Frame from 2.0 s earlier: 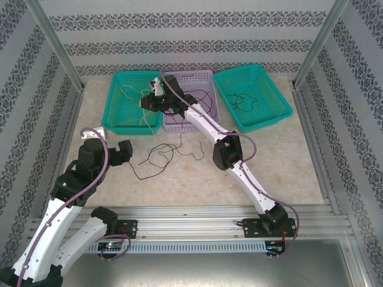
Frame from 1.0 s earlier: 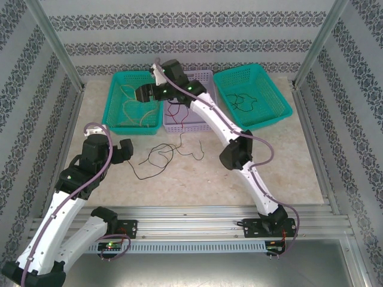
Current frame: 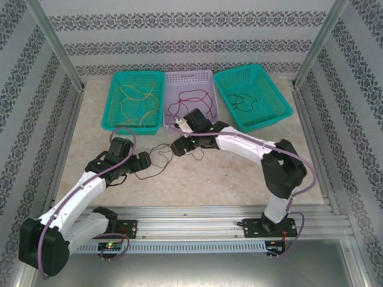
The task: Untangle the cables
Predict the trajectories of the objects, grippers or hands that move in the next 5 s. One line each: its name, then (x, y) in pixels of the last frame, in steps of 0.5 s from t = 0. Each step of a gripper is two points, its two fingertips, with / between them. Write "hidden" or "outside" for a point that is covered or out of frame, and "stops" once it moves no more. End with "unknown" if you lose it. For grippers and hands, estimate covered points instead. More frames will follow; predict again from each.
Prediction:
thin black cable: (177, 151) (177, 151) (177, 151) (178, 150) (176, 137) (201, 125) (232, 114) (263, 85) (257, 84) (251, 96) (244, 108)
black cable: (154, 163) (154, 163) (154, 163) (155, 163) (157, 159) (168, 167) (180, 177) stops
robot's left gripper: (128, 166)/(147, 160) (129, 168)/(147, 163) (130, 170)/(149, 165) (134, 169)/(152, 165) (138, 169)/(154, 165) (143, 170)/(155, 167) (147, 172)/(156, 171) (156, 171)/(162, 171) (171, 170)/(174, 170) (179, 171)/(182, 171) (167, 154)/(181, 155)
robot's right gripper: (175, 149)/(188, 140) (166, 147)/(177, 139) (165, 149)/(173, 143) (170, 148)/(170, 148) (173, 123)/(173, 123) (201, 110)/(201, 110) (254, 77)/(254, 77) (281, 42)/(281, 42) (273, 40)/(273, 40) (252, 71)/(258, 72) (226, 87)/(242, 86)

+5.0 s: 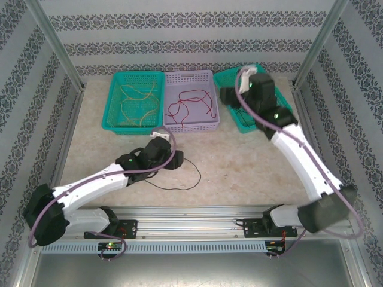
black cable: (177, 178) (177, 178) (176, 178) (176, 172) (199, 139) (245, 90) (245, 82) (252, 80) (251, 90) (250, 98) (250, 105)
robot's left gripper: (166, 154)/(180, 155) (134, 147)/(156, 145) (124, 146)/(148, 144) (122, 146)/(146, 144) (125, 147)/(148, 145) (128, 149)/(151, 148) (131, 149)/(153, 148) (132, 148)/(155, 147) (133, 148)/(156, 147) (135, 148)/(157, 148) (136, 148)/(159, 148)
robot's right gripper: (225, 89)/(240, 88) (192, 155)/(204, 149) (181, 166)/(192, 159) (188, 162)/(188, 162) (219, 92)/(219, 92) (271, 35)/(271, 35) (284, 26)/(284, 26) (275, 40)/(275, 40) (276, 58)/(276, 58) (273, 74)/(274, 74) (258, 94)/(261, 95)

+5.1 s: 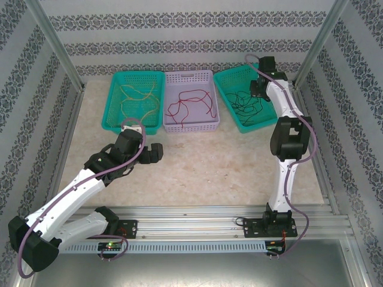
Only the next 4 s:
robot's left gripper: (136, 148)/(159, 148) (136, 149)/(159, 149) (134, 147)/(157, 147) (119, 139)/(144, 138) (114, 143)/(139, 143) (113, 142)/(138, 142) (105, 142)/(130, 140) (100, 141)/(122, 137) (108, 139)/(129, 137)
robot's right gripper: (257, 93)/(260, 93) (254, 91)/(263, 92) (252, 71)/(274, 75) (249, 85)/(273, 86) (259, 119)/(282, 123) (258, 133)/(278, 137) (254, 133)/(274, 136) stops

